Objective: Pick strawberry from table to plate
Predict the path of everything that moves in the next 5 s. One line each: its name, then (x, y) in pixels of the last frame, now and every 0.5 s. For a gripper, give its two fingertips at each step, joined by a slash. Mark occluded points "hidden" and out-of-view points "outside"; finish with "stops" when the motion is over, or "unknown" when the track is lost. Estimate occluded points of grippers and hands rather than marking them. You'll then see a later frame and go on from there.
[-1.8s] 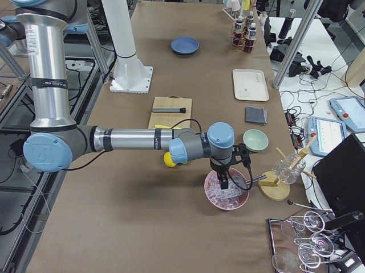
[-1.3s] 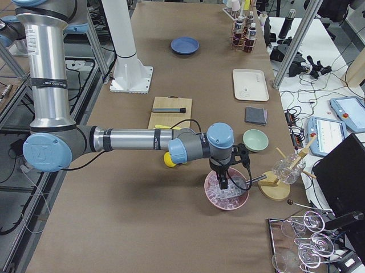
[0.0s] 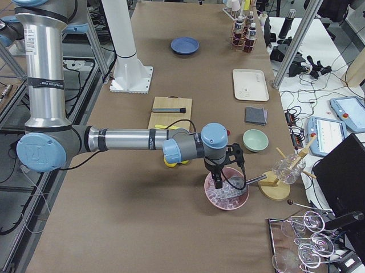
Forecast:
blue plate: (185, 46) (185, 46) (185, 46) (185, 46) (187, 48) (190, 51) (192, 54) (196, 68) (196, 77) (194, 83) (194, 84)
right gripper: (217, 188)/(221, 188) (217, 187)/(220, 187) (217, 186)/(220, 185) (216, 183)/(220, 182) (216, 181)/(219, 180) (215, 179)/(219, 178) (215, 177)/(219, 176) (223, 156)/(227, 155) (227, 144)/(231, 144) (229, 138)/(233, 136) (227, 136)/(231, 135)
left gripper: (201, 5)/(201, 4) (200, 12)/(200, 10) (200, 18)/(200, 17) (193, 34)/(193, 32) (193, 39)/(193, 36) (193, 42)/(193, 40) (193, 46)/(193, 44) (195, 59)/(195, 57) (193, 67)/(193, 66) (192, 73)/(192, 72) (191, 74)/(191, 72)

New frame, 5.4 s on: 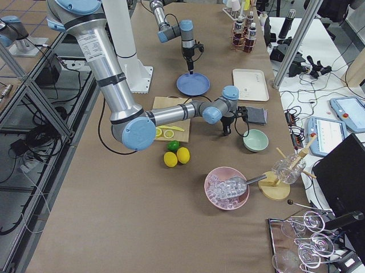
red strawberry: (227, 133) (214, 114) (202, 95) (194, 85) (191, 85) stops
right gripper: (225, 135)/(229, 134) (212, 116)/(217, 114) (200, 96)/(204, 95) (192, 86)/(196, 85) (189, 87)/(193, 86) (202, 94)/(205, 94) (211, 123)/(214, 123) (218, 161)/(222, 160) (221, 184)/(226, 183) (221, 192)/(225, 191) (220, 200)/(224, 199)
left gripper: (191, 75)/(191, 73) (197, 63)/(197, 61) (203, 51)/(203, 49) (208, 41)/(208, 39) (211, 34)/(211, 32) (212, 25)/(212, 23) outside outside outside outside outside

